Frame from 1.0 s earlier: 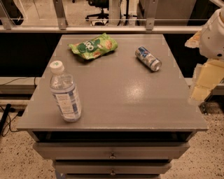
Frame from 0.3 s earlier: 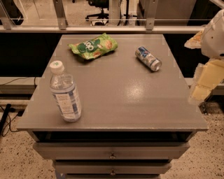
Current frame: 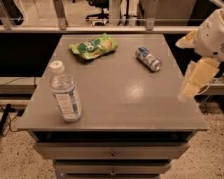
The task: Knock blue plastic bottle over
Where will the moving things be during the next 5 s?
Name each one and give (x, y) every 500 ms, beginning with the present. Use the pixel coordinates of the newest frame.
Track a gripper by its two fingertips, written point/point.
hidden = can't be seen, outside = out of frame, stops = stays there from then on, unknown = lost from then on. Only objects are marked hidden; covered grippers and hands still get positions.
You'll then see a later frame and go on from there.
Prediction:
clear plastic bottle with blue label: (65, 93) (65, 93) (65, 93) (65, 93) (65, 93) (65, 93) (65, 93) (65, 93) (64, 91) (73, 82) (89, 64)
robot gripper: (182, 98)/(176, 44) (165, 96)/(162, 42) (162, 95)/(159, 41) (138, 104)/(138, 52) (110, 113)/(113, 62) (90, 117)/(96, 67) (76, 118)/(85, 69) (63, 116)/(76, 70) (54, 107)/(64, 78) (65, 94)/(72, 74) (82, 75)/(88, 58)

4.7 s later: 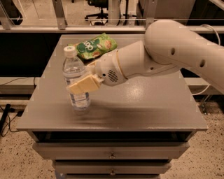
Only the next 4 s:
clear plastic bottle with blue label: (76, 79) (95, 56) (105, 55) (110, 64) (111, 72) (109, 78) (107, 84) stops
robot gripper: (69, 89)/(75, 72) (89, 68)/(95, 50) (101, 66)/(105, 49) (108, 75)/(111, 58) (109, 82)/(111, 65) (106, 88)/(109, 70) (104, 94)/(106, 76) (116, 91)/(118, 63) (127, 88)/(131, 51)

